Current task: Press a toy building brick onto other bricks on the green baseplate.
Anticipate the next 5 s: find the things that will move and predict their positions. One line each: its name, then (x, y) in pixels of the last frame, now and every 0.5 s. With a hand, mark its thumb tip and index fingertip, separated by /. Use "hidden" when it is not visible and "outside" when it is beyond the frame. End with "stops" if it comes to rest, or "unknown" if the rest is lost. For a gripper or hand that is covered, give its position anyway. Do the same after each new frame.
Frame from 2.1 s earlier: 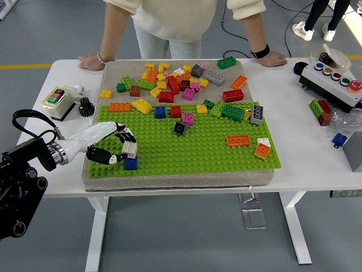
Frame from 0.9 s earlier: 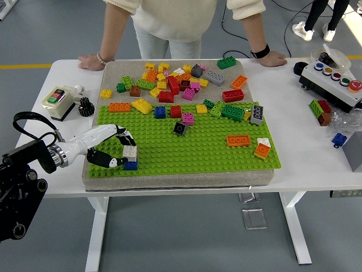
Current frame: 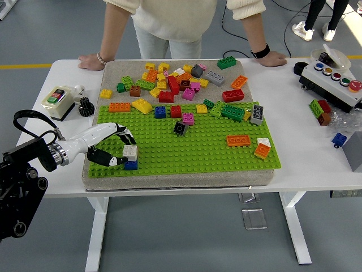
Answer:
white and black robot hand: (128, 159)/(135, 144) (127, 159)/(135, 143) (127, 159)/(135, 143) (126, 160)/(135, 143) (127, 160)/(135, 141) (128, 159)/(136, 136) (129, 156)/(135, 126) (132, 159)/(130, 144) (136, 163)/(133, 149) stops

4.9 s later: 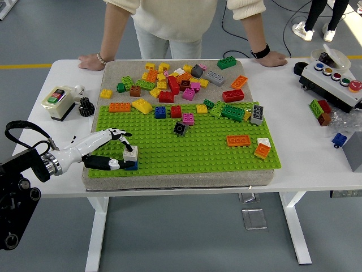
white and black robot hand: (135, 164)/(132, 151) (136, 163)/(133, 150) (134, 163)/(131, 150) (136, 164)/(132, 151) (132, 151)/(131, 136) (125, 119)/(128, 98) (109, 82)/(117, 59) (102, 69)/(112, 47) (91, 70)/(102, 50) (88, 63)/(100, 44) (97, 56)/(108, 38)
human hand with watch on the right: (286, 62)/(285, 56) (286, 62)/(285, 56) (286, 62)/(285, 56) (286, 62)/(285, 56) (244, 59)/(246, 56) (141, 51)/(147, 55) outside outside outside outside outside

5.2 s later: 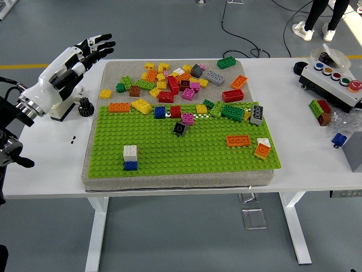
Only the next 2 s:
white and black robot hand: (101, 53)/(111, 36) (99, 57)/(110, 40) (100, 63)/(111, 48) (100, 63)/(106, 44) (105, 73)/(106, 49)

